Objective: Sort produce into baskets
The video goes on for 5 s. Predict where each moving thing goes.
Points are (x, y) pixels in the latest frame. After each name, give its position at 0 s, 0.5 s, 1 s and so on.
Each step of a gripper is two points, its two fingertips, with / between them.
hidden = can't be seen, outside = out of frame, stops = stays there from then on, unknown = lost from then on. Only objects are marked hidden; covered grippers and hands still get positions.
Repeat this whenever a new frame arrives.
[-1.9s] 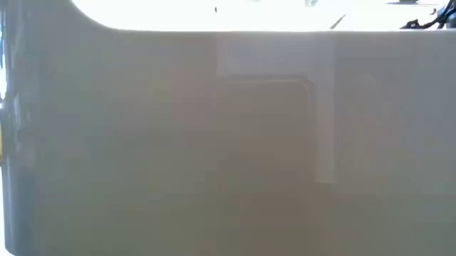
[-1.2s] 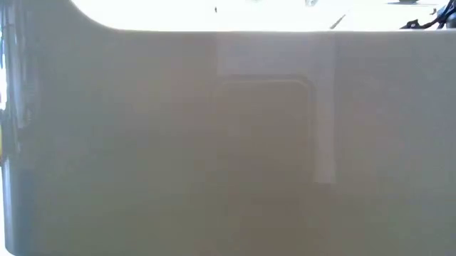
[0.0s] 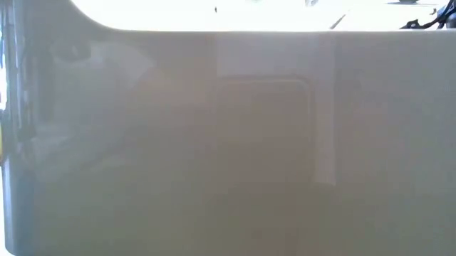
right gripper: (381, 103)/(395, 103) (381, 103)/(395, 103) (380, 102)/(395, 102) (376, 101)/(396, 101) (366, 109)/(398, 109) (343, 118)/(383, 118) (313, 129)/(353, 129) (303, 141)/(335, 141) (292, 153)/(317, 153) (281, 133)/(305, 133) (271, 114)/(292, 114)

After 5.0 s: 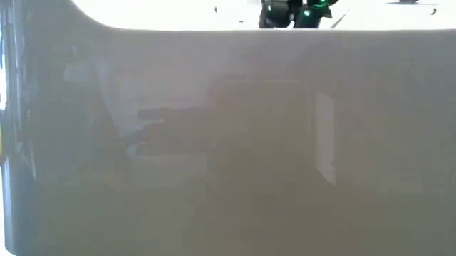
right gripper: (271, 114)/(292, 114) (248, 129)/(269, 129) (236, 138)/(258, 138) (232, 142)/(255, 142) (228, 146)/(253, 146) (218, 131)/(247, 131) (204, 112)/(233, 112) (201, 102)/(229, 102) (227, 96)/(255, 96) (255, 96)/(281, 96) (283, 96)/(308, 96)

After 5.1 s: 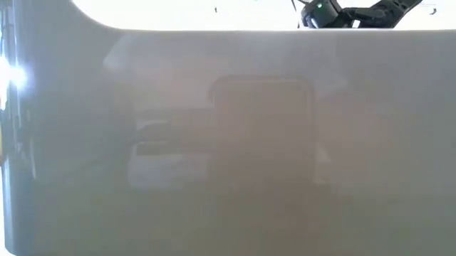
left gripper: outside (142, 100)/(167, 100) (155, 122)/(184, 122) (164, 140)/(192, 140) (166, 146)/(192, 146) (167, 153)/(192, 153) (170, 153)/(190, 153) (171, 142)/(189, 142) (171, 137)/(189, 137) stops

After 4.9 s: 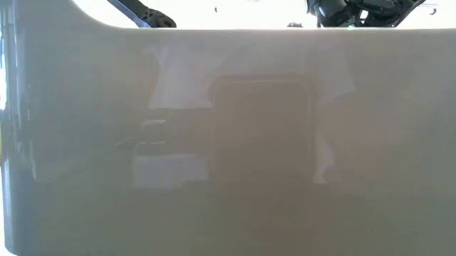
left gripper: (171, 137)/(189, 137) (175, 146)/(192, 146) (175, 146)/(192, 146) (194, 126)/(212, 126) (214, 107)/(232, 107) (233, 113)/(251, 113) (235, 121)/(264, 121) (234, 121)/(265, 121) (212, 103)/(244, 103) (182, 94)/(213, 94) (167, 101)/(195, 101)

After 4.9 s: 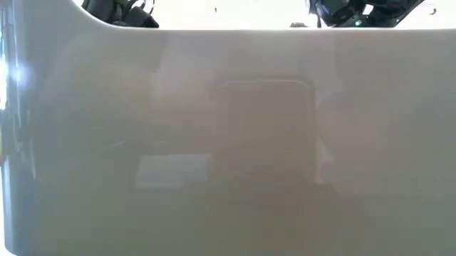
left gripper: (167, 100)/(196, 100) (167, 107)/(192, 107) (171, 107)/(192, 107) (175, 110)/(192, 110) (181, 110)/(195, 110) (186, 110)/(198, 110) (190, 109)/(200, 109) (193, 107)/(201, 106) stops
right gripper: (294, 103)/(315, 103) (294, 103)/(315, 103) (294, 103)/(315, 103) (296, 107)/(317, 107) (306, 110)/(332, 110) (316, 113)/(347, 113) (323, 121)/(355, 121) (327, 133)/(359, 133) (324, 153)/(356, 153) (324, 153)/(349, 153) (321, 135)/(346, 135)

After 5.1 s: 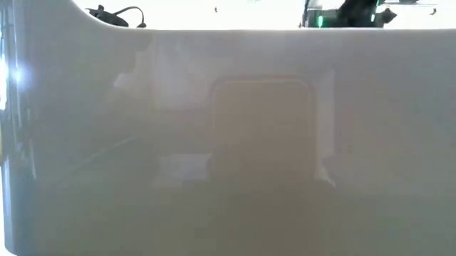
white plastic basket: (256, 142) (256, 142) (256, 142) (256, 142) (267, 109) (274, 131) (278, 144) (285, 146) (276, 145) (268, 142) (261, 139)
right gripper: (321, 132)/(346, 132) (306, 103)/(331, 103) (274, 89)/(296, 89) (271, 100)/(281, 100) (274, 68)/(281, 68) (277, 88)/(284, 88) (280, 100)/(287, 100) (276, 108)/(283, 108) (267, 116)/(274, 116) (261, 117)/(269, 117) (257, 117)/(264, 117)

